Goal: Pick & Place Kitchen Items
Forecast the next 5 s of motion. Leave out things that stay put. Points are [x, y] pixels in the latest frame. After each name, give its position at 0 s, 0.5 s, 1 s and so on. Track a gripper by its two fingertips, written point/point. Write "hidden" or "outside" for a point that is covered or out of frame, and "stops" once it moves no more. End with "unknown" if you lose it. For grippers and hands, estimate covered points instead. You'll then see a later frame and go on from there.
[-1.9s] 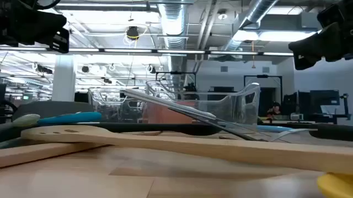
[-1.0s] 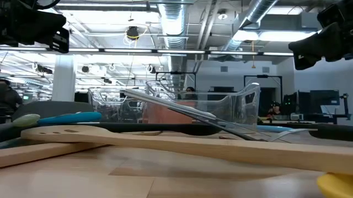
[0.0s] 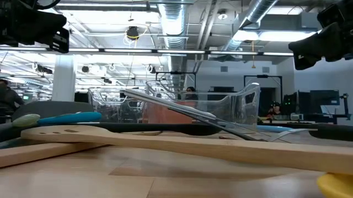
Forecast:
robot's left gripper: [64, 20]/[63, 20] [64, 18]/[63, 18] [63, 17]/[63, 17] [64, 16]/[63, 16] [64, 15]/[64, 15] [64, 14]/[64, 14] [64, 13]/[63, 13] [64, 12]/[63, 12] [64, 11]/[64, 11] [64, 10]/[63, 10] outside
robot's right gripper: [289, 48]/[289, 48] [289, 48]/[289, 48] [289, 48]/[289, 48] [289, 48]/[289, 48] [289, 48]/[289, 48] [289, 48]/[289, 48] [289, 48]/[289, 48] [289, 48]/[289, 48] [289, 48]/[289, 48] [289, 48]/[289, 48] [288, 36]/[288, 36]

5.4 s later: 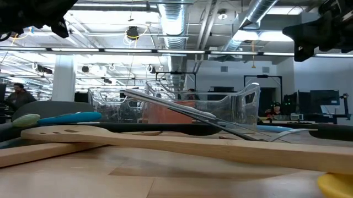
robot's left gripper: outside outside [83, 4]/[83, 3] [101, 11]/[101, 11] [110, 25]/[110, 25] [113, 39]/[113, 39] [112, 44]/[112, 44] [113, 48]/[113, 48] stops
robot's right gripper: [282, 32]/[282, 32] [282, 23]/[282, 23] [281, 15]/[281, 15] [267, 25]/[267, 25] [253, 34]/[253, 34] [247, 40]/[247, 40] [244, 52]/[244, 52] [240, 60]/[240, 60] [243, 80]/[243, 80] [250, 92]/[252, 93] [247, 91]/[253, 93]

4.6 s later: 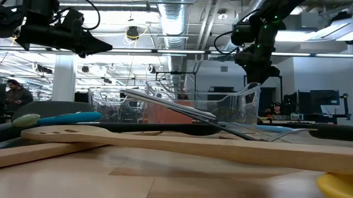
robot's right gripper: [249, 92]/[252, 93] [248, 91]/[255, 93] [264, 92]/[271, 94] [266, 91]/[270, 93] [289, 110]/[292, 111] [276, 120]/[279, 120] [265, 119]/[270, 120] [266, 122]/[272, 123] [270, 127]/[276, 128] [274, 118]/[279, 119] [274, 126]/[280, 127]

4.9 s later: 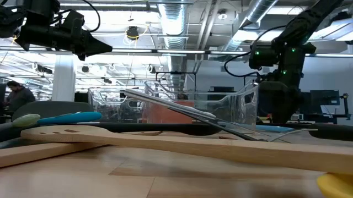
light blue spoon: [257, 127] [257, 127] [257, 127] [258, 127] [259, 127] [260, 109] [255, 86] [239, 60] [220, 50] [204, 50] [197, 39]
robot's left gripper: [112, 50]/[112, 50] [112, 50]/[112, 50] [112, 50]/[112, 50] [112, 50]/[112, 50] [112, 50]/[112, 50] [112, 50]/[112, 50] [112, 50]/[112, 50] [112, 50]/[112, 50] [113, 47]/[113, 46] [121, 40]/[121, 39] [145, 39]/[147, 35]
robot's right gripper: [274, 126]/[280, 127] [275, 130]/[281, 130] [278, 135]/[282, 134] [278, 134]/[281, 134] [278, 132]/[280, 132] [275, 110]/[277, 111] [271, 93]/[274, 93] [251, 68]/[254, 69] [231, 70]/[234, 70] [210, 64]/[213, 64] [208, 60]/[211, 60]

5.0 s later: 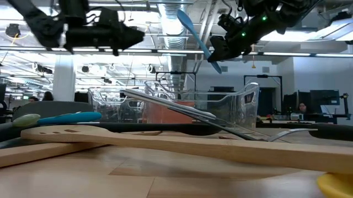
light blue spoon: [197, 39] [197, 35] [196, 31] [194, 29] [194, 30] [193, 30] [181, 32] [162, 33] [142, 44] [138, 48] [126, 61]
robot's left gripper: [145, 39]/[147, 35] [168, 33]/[170, 27] [182, 28]/[184, 23] [189, 23]/[191, 17] [189, 21]/[191, 18] [190, 18]/[190, 18] [183, 22]/[183, 22] [161, 21]/[162, 21] [144, 38]/[144, 38] [142, 41]/[142, 41] [131, 55]/[131, 55]
robot's right gripper: [208, 60]/[211, 60] [210, 56]/[212, 55] [208, 54]/[211, 53] [207, 53]/[210, 52] [207, 54]/[210, 53] [209, 55]/[209, 55] [219, 40]/[222, 39] [242, 46]/[244, 45] [243, 47]/[243, 47] [245, 30]/[245, 30] [247, 43]/[247, 43]

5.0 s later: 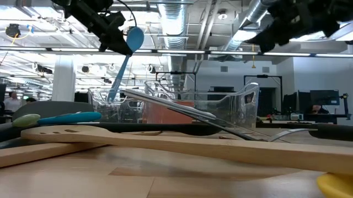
light blue spoon: [126, 61] [130, 74] [131, 85] [127, 93] [125, 101] [125, 103] [123, 104] [122, 105] stops
clear plastic bin: [125, 107] [125, 107] [125, 107] [122, 106] [118, 106] stops
robot's left gripper: [131, 55]/[131, 55] [131, 68]/[132, 68] [139, 78]/[139, 77] [138, 85]/[138, 85] [136, 100]/[136, 99] [135, 101]/[136, 100] [134, 101]/[136, 100] [130, 102]/[134, 101] [133, 89]/[138, 87] [134, 61]/[139, 57] [136, 33]/[137, 31]

